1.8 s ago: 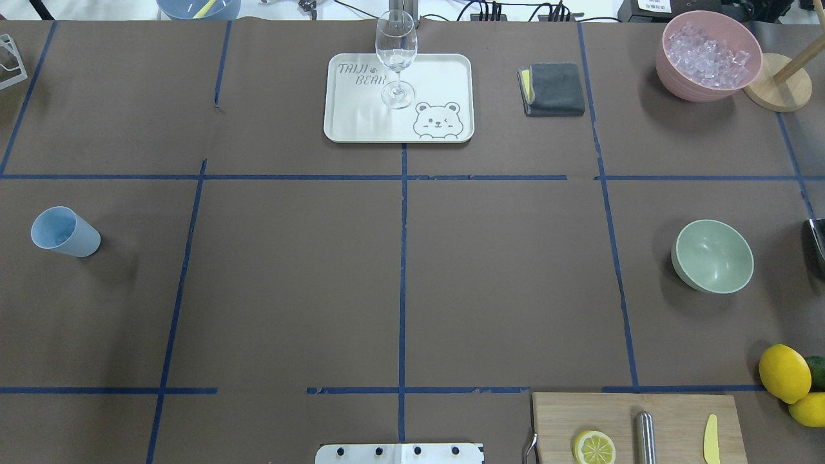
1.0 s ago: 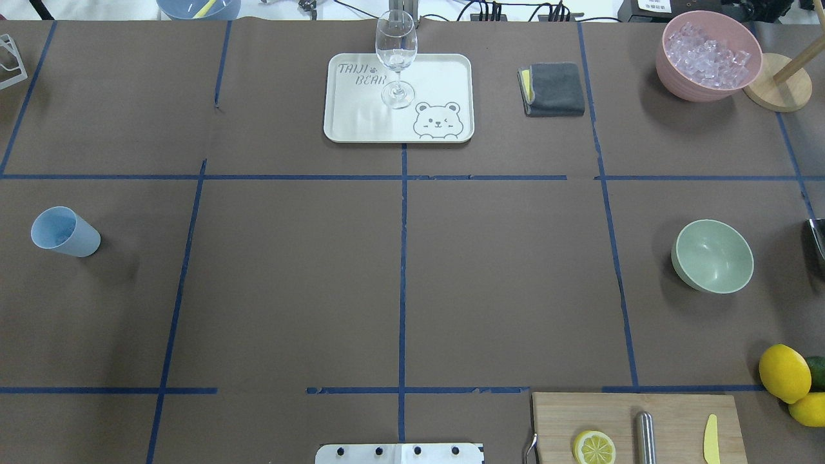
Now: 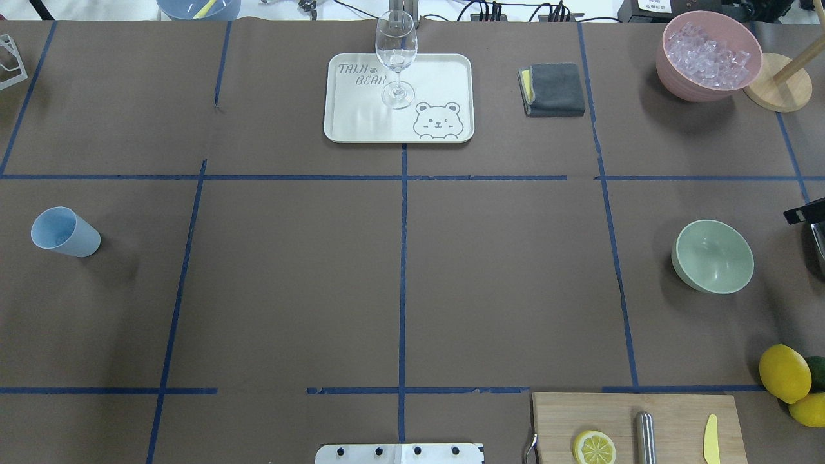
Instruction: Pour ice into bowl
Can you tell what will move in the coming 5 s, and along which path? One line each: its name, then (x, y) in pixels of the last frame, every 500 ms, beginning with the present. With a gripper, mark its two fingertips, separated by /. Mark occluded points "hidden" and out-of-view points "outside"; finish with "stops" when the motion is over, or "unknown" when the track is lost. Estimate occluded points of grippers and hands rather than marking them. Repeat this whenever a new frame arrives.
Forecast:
green bowl: (713, 256) (713, 256) (713, 256) (713, 256) (704, 253) (682, 239) (609, 204) (496, 199) (389, 209) (322, 225) (310, 243)
robot's right gripper: (791, 217)/outside (736, 242)/(777, 227) (722, 260)/(762, 244) (711, 256)/(744, 242) (720, 248)/(724, 247) (705, 231)/(707, 230) (637, 202)/(639, 202) (522, 201)/(525, 201) (425, 214)/(428, 214) (355, 230)/(358, 231) (345, 247)/(348, 247)

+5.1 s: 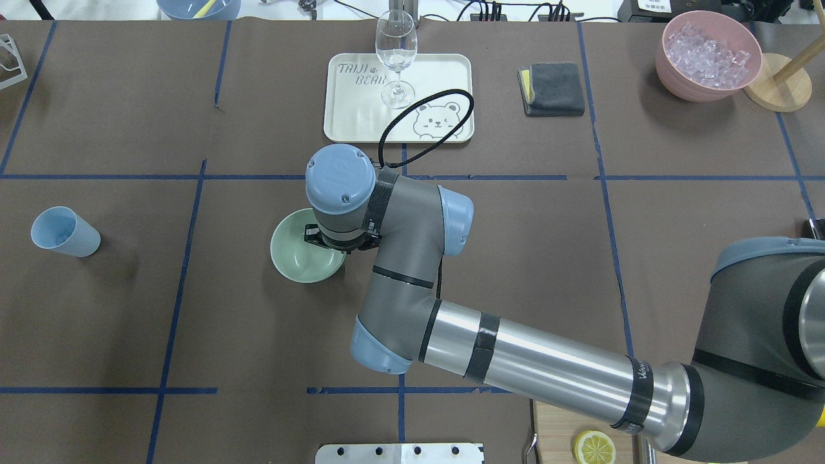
robot's left gripper: outside outside outside outside outside outside outside outside/(10, 191) outside/(28, 221) (3, 237)/(53, 242) (10, 244)/(60, 250)
robot's right gripper: (344, 249)/(347, 249) (336, 243)/(353, 244) (368, 188)/(416, 187) (516, 145)/(563, 134) (698, 132)/(744, 112) outside outside stops

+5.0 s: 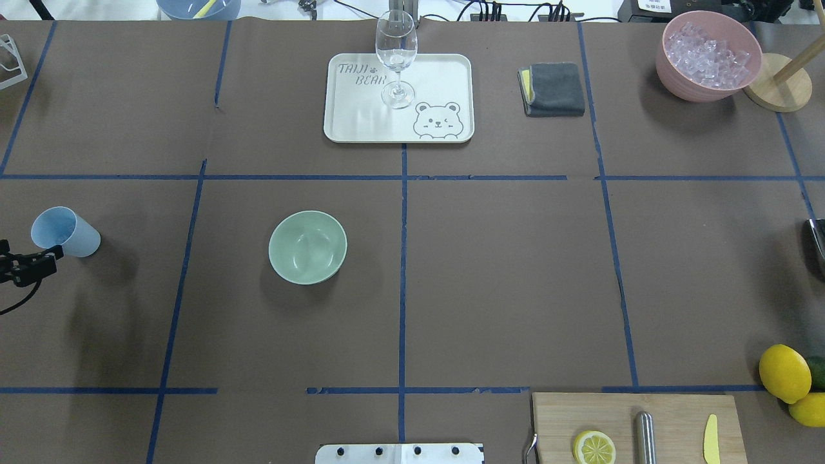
light blue cup: (66, 232) (66, 232) (67, 230) (67, 229) (66, 226) (63, 223) (66, 219) (69, 217) (71, 215) (76, 211) (104, 197)
robot's left gripper: (9, 244)/(59, 250) (32, 238)/(80, 244) (50, 234)/(97, 239) (54, 234)/(100, 239) (52, 231)/(97, 236) (37, 213)/(85, 216) (33, 209)/(83, 212) (50, 205)/(99, 208) (54, 205)/(101, 208) (64, 201)/(100, 204) (94, 189)/(127, 198)

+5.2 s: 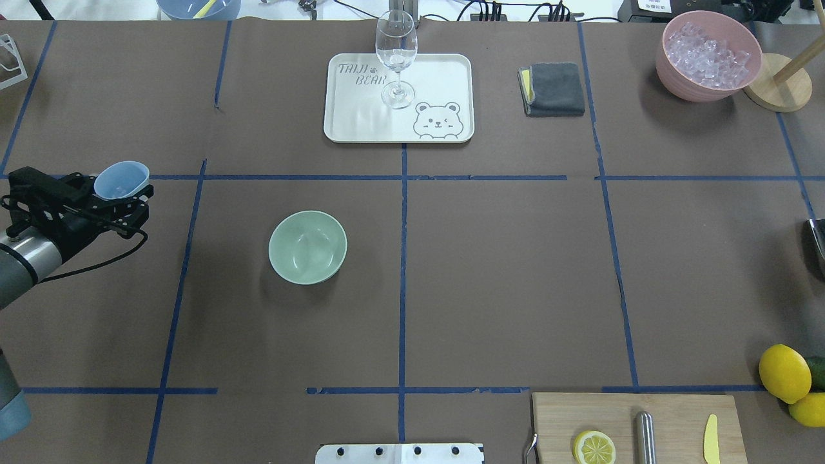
light blue cup: (122, 188) (171, 163) (204, 159) (227, 167) (250, 176) (250, 179) stops
clear ice cubes: (122, 195) (170, 168) hidden hidden hidden hidden hidden hidden hidden (311, 254) (311, 254)
robot's left gripper: (116, 175)/(148, 190) (170, 141)/(202, 161) (189, 124)/(221, 148) (235, 145)/(263, 170) (250, 153)/(269, 179) (257, 156)/(267, 183) (263, 163)/(265, 188) stops

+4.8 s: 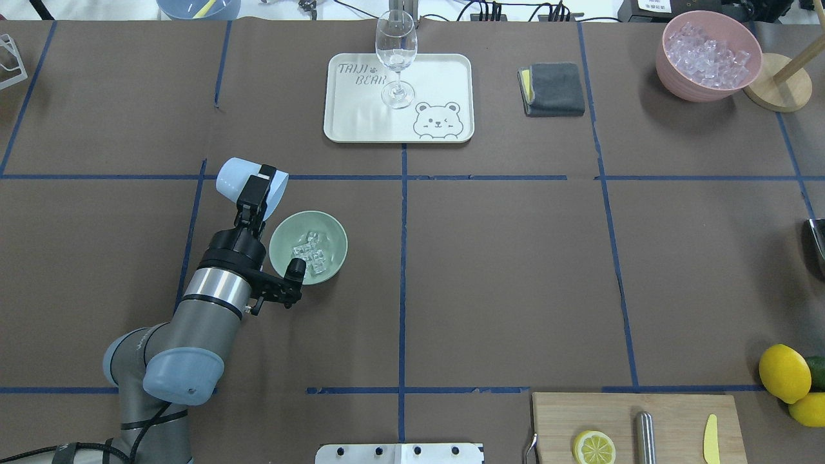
light blue cup: (253, 186) (250, 180) (261, 181) (262, 185) (226, 198) (151, 212) (97, 215) (51, 215) (47, 219) (54, 219) (58, 220)
robot's left gripper: (269, 168)/(266, 191) (259, 158)/(269, 182) (252, 156)/(283, 182) (259, 164)/(297, 183) (219, 180)/(254, 194) (149, 197)/(181, 208) (78, 211)/(109, 215) (33, 204)/(65, 204) (33, 208)/(66, 209) (42, 209)/(75, 210) (44, 208)/(77, 209)

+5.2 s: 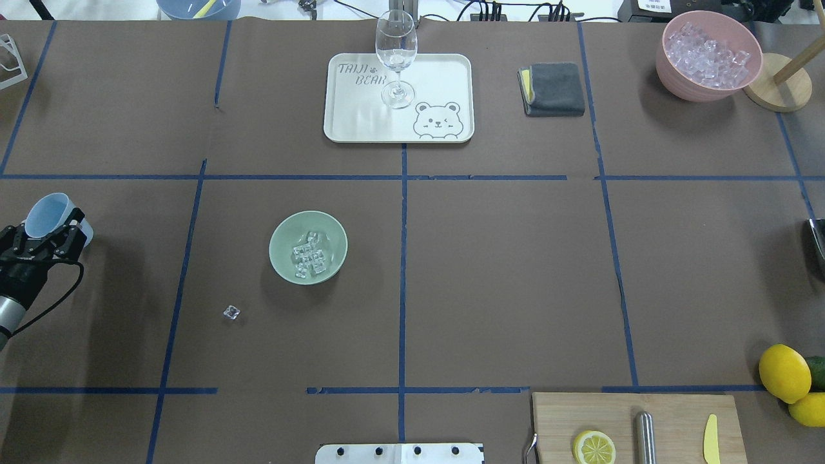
light blue cup: (59, 220) (62, 228) (64, 233) stops
robot's left gripper: (46, 210)/(78, 211) (50, 216)/(82, 218) (42, 221)/(88, 223) (34, 216)/(82, 218) (39, 207)/(88, 212) (47, 193)/(95, 206) (11, 154)/(62, 177) outside outside outside outside

